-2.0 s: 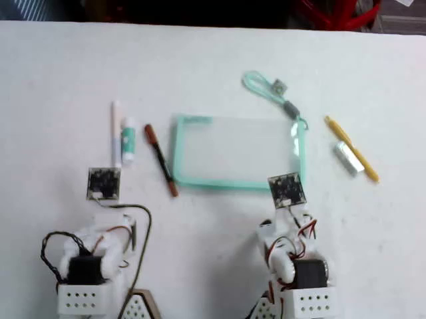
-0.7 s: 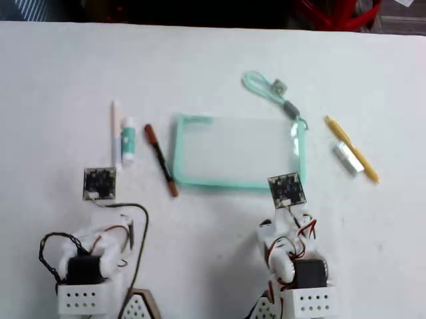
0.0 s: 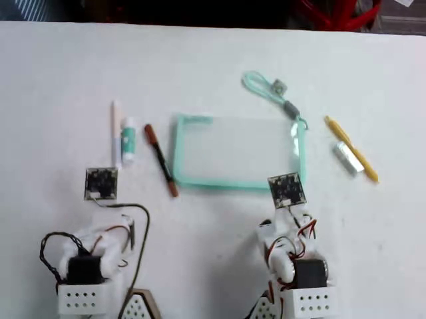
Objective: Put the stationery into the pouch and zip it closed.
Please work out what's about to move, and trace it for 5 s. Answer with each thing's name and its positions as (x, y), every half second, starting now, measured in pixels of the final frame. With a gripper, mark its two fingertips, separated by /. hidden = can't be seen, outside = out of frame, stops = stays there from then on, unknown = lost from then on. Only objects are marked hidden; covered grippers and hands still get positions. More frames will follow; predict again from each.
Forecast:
left gripper: (109, 215)/(114, 215) (108, 213)/(113, 214) (108, 213)/(113, 213) (108, 213)/(113, 213) (108, 213)/(113, 213) (108, 213)/(113, 213) (108, 213)/(113, 213) (108, 213)/(113, 213) (108, 213)/(114, 213) (109, 213)/(114, 213) (103, 186)/(107, 187)
right gripper: (268, 220)/(307, 214) (268, 220)/(307, 214) (268, 220)/(307, 214) (268, 220)/(307, 214) (268, 220)/(307, 214) (268, 210)/(308, 205) (269, 186)/(310, 182) (268, 157)/(310, 152) (263, 161)/(304, 155) stops

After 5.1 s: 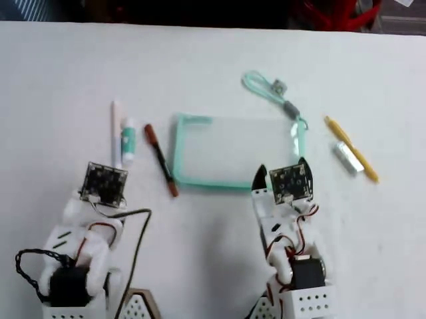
translucent zipper pouch with teal trim: (240, 153) (240, 153) (240, 153) (240, 153) (240, 153) (240, 153) (240, 153) (240, 153) (239, 153) (239, 153) (250, 144)
left gripper: (101, 179)/(106, 181) (100, 153)/(104, 154) (113, 143)/(119, 145) (137, 140)/(155, 145) (148, 142)/(175, 151) (147, 142)/(175, 151) (147, 142)/(175, 151) (146, 142)/(175, 151) (146, 141)/(176, 150) (146, 141)/(176, 149) (151, 142)/(181, 153)
right gripper: (262, 164)/(302, 157) (262, 164)/(302, 157) (275, 161)/(316, 158) (281, 161)/(318, 158) (292, 156)/(318, 155) (288, 139)/(312, 137) (285, 122)/(307, 119) (284, 107)/(303, 103) (288, 100)/(303, 97) (293, 93)/(303, 91) (307, 56)/(316, 54)

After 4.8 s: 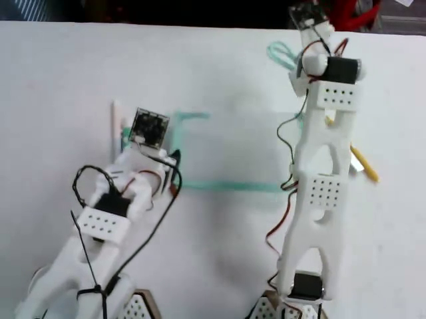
translucent zipper pouch with teal trim: (238, 152) (269, 131) (254, 189) (252, 181) (251, 180) (243, 175) (232, 165) (226, 158) stops
left gripper: (148, 140)/(178, 150) (155, 144)/(184, 158) (182, 157)/(214, 183) (206, 168)/(240, 193) (229, 157)/(261, 179) (227, 142)/(252, 153) (207, 147)/(230, 151) (194, 154)/(219, 157) stops
right gripper: (300, 78)/(308, 76) (318, 24)/(328, 21) (249, 77)/(260, 72) (248, 65)/(261, 61) (247, 63)/(261, 60) (249, 70)/(264, 68) (254, 64)/(268, 62) (276, 49)/(288, 47) (303, 43)/(315, 41) (309, 49)/(339, 43) (372, 91)/(398, 93)

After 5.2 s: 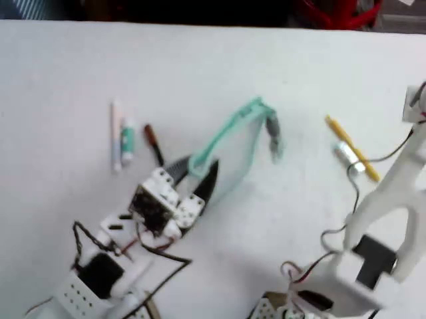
translucent zipper pouch with teal trim: (225, 157) (220, 153) (222, 158) (211, 151) (208, 148) (212, 152) (212, 152) (212, 152) (212, 152) (213, 153) (215, 156)
white eraser in shiny sleeve: (349, 158) (349, 158) (349, 158) (349, 158) (349, 158) hidden (285, 102) (201, 100) (196, 111) (202, 112) (198, 119)
left gripper: (194, 156)/(218, 159) (187, 153)/(213, 156) (186, 161)/(220, 173) (175, 159)/(208, 165) (174, 156)/(207, 160) (179, 160)/(213, 165) (179, 160)/(213, 165) stops
right gripper: (409, 116)/(425, 126) (370, 142)/(401, 150) (342, 152)/(370, 150) (339, 156)/(360, 149) (340, 152)/(355, 146) (341, 126)/(356, 122) (270, 91)/(294, 83) (187, 91)/(206, 83) (184, 107)/(205, 97) (194, 122)/(226, 104) (193, 129)/(216, 116)

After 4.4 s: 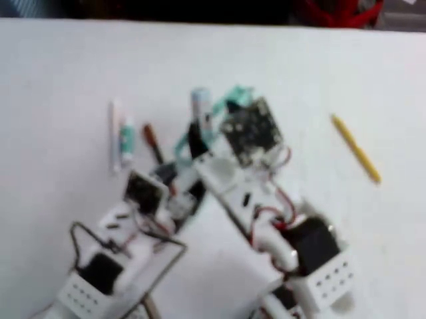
white eraser in shiny sleeve: (202, 111) (199, 117) (195, 124) hidden hidden hidden hidden hidden hidden hidden hidden
yellow pen: (356, 149) (356, 149) (356, 149) (356, 149) (356, 149) (355, 149) (354, 149) hidden hidden hidden (328, 161)
right gripper: (194, 120)/(228, 101) (193, 128)/(218, 114) (192, 136)/(208, 126) (227, 124)/(241, 116) (261, 113)/(274, 106) (315, 120)/(330, 116) (348, 138)/(368, 137) (340, 141)/(361, 140) (331, 142)/(350, 140) (326, 144)/(340, 142) (320, 147)/(330, 145)

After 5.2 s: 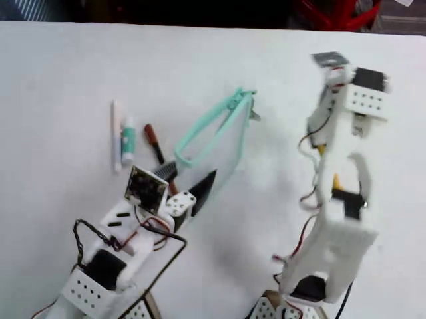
yellow pen: (328, 161) (283, 122) (238, 83) (202, 85) (210, 101) hidden hidden hidden hidden hidden hidden
left gripper: (178, 161)/(216, 169) (178, 161)/(216, 169) (178, 161)/(216, 169) (178, 161)/(216, 169) (179, 161)/(216, 171) (179, 161)/(216, 170) (178, 162)/(216, 170) (176, 160)/(212, 169) (153, 151)/(186, 159) (118, 138)/(153, 143) (141, 129)/(176, 136)
right gripper: (317, 148)/(326, 146) (271, 110)/(285, 104) (225, 73)/(244, 62) (186, 70)/(204, 60) (198, 89)/(215, 78) (233, 76)/(265, 68) (249, 69)/(285, 67) (239, 83)/(260, 85) (242, 91)/(251, 90) (243, 95)/(252, 94) (242, 109)/(252, 107)

